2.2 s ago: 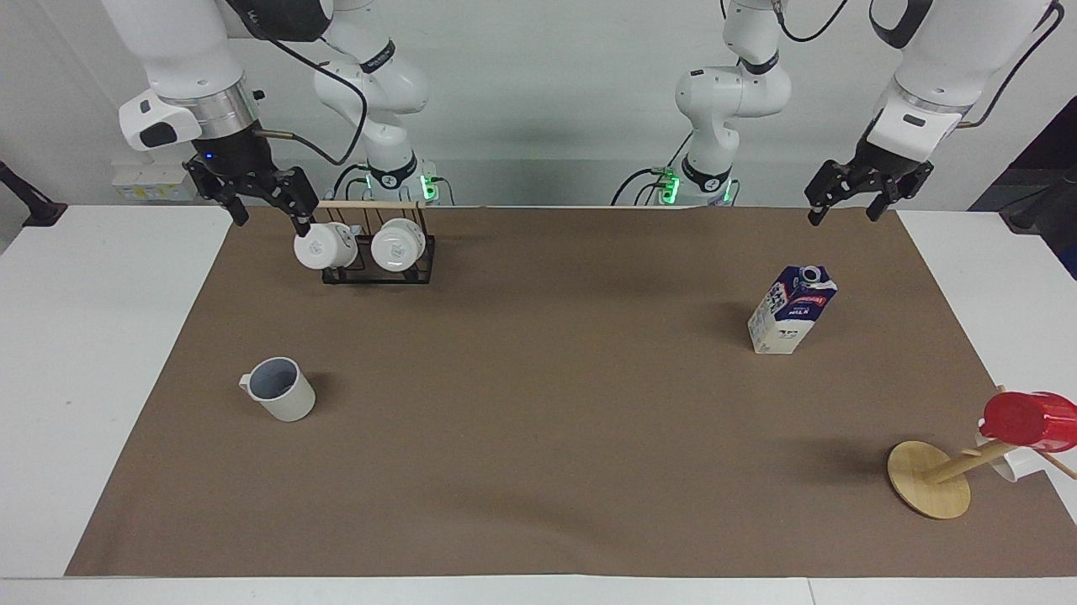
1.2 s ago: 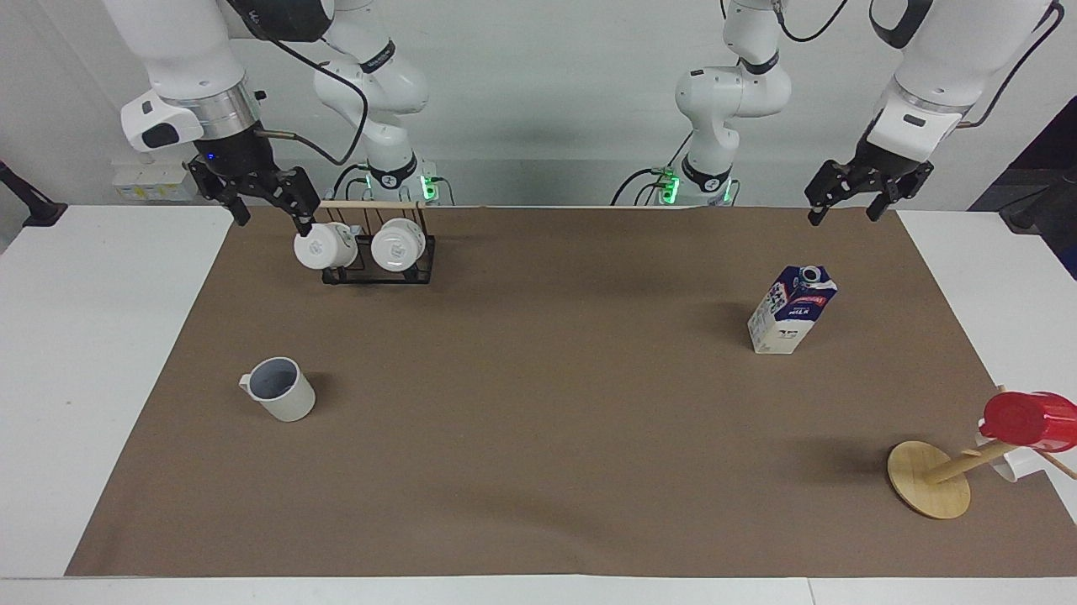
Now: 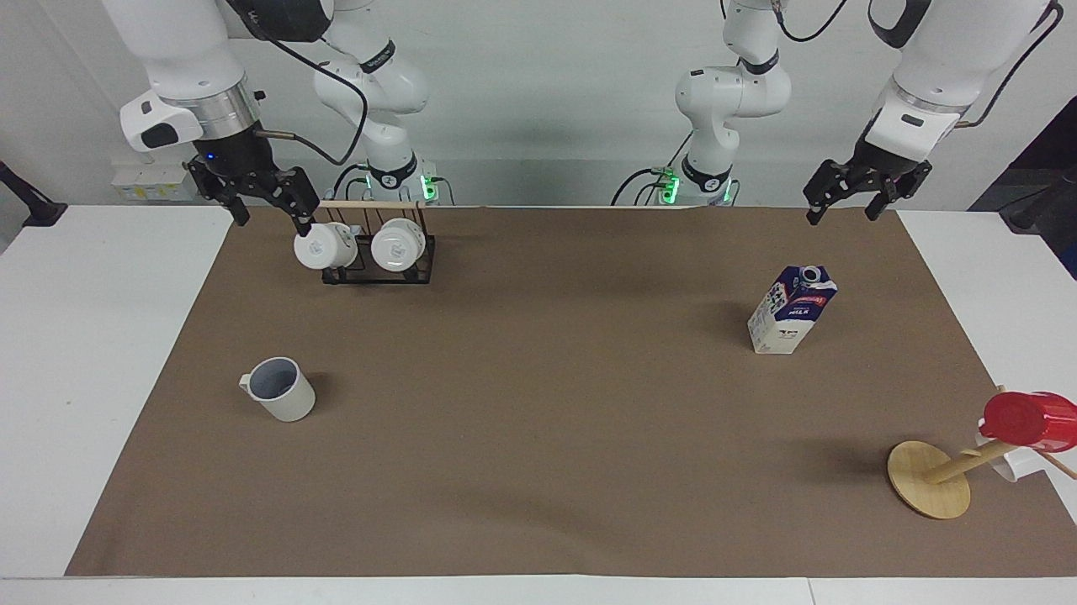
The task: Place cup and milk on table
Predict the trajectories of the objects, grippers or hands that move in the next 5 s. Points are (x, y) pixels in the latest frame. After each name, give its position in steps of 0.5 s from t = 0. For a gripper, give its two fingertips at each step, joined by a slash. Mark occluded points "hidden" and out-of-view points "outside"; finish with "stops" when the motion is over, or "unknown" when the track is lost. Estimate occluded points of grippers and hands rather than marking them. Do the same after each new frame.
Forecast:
robot's right gripper: (245, 222)/(303, 232) (244, 222)/(302, 232) (245, 222)/(303, 233) (236, 230)/(294, 241) (223, 289)/(280, 299) (219, 353)/(273, 362) (246, 384)/(297, 392) (263, 384)/(311, 390) (288, 390)/(306, 392) (297, 390)/(299, 391) (294, 371)/(296, 372)

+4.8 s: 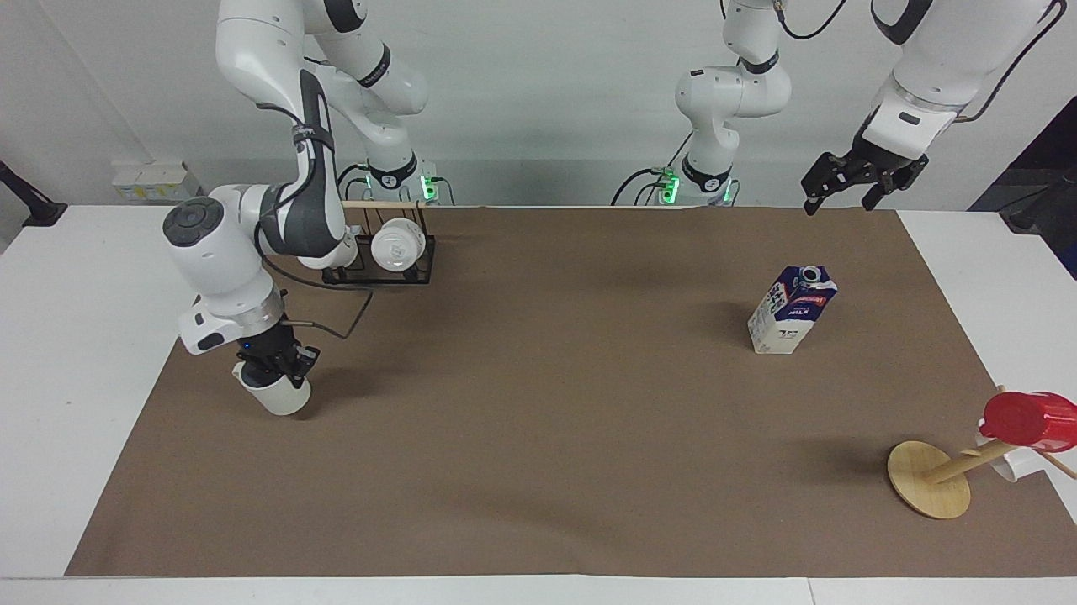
white mug with grey interior: (274, 383) (300, 358) (420, 328) (511, 308) (554, 308) (560, 316) stops
blue and white milk carton: (791, 311) (791, 311) (791, 311) (791, 311) (791, 311) (791, 311) (791, 311) (793, 311) (756, 312) (688, 306) (650, 306)
robot's left gripper: (812, 211)/(865, 206) (813, 210)/(867, 207) (805, 216)/(857, 214) (788, 256)/(837, 253) (777, 279)/(825, 277) (787, 284)/(833, 282) (794, 292)/(824, 291) (797, 293)/(820, 292) (786, 293)/(806, 292) (678, 282)/(698, 280) (647, 290)/(666, 289)
robot's right gripper: (295, 385)/(297, 385) (315, 355)/(317, 355) (447, 324)/(449, 324) (542, 297)/(544, 297) (580, 306)/(582, 306) (582, 316)/(584, 316) (577, 320)/(588, 321) (555, 306)/(603, 310) (418, 272)/(471, 287) (276, 247)/(330, 262) (280, 216)/(336, 227)

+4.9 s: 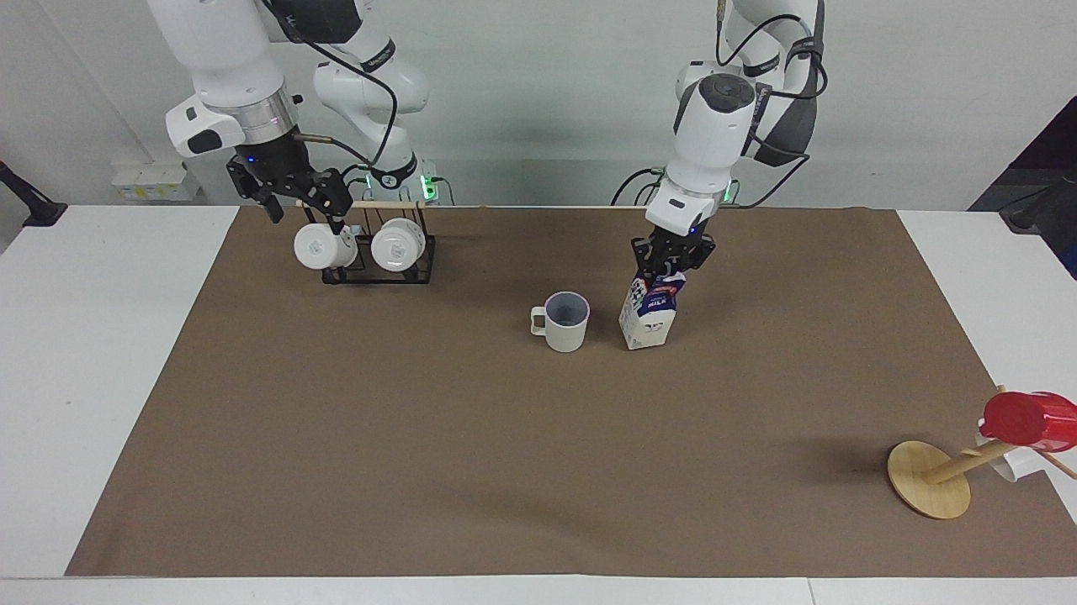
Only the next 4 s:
robot's left gripper: (650, 286)/(670, 284) (636, 294)/(669, 291) (658, 262)/(708, 257) (743, 249)/(797, 247) (801, 234)/(857, 233) (803, 221)/(859, 219) (803, 215)/(859, 213) stops

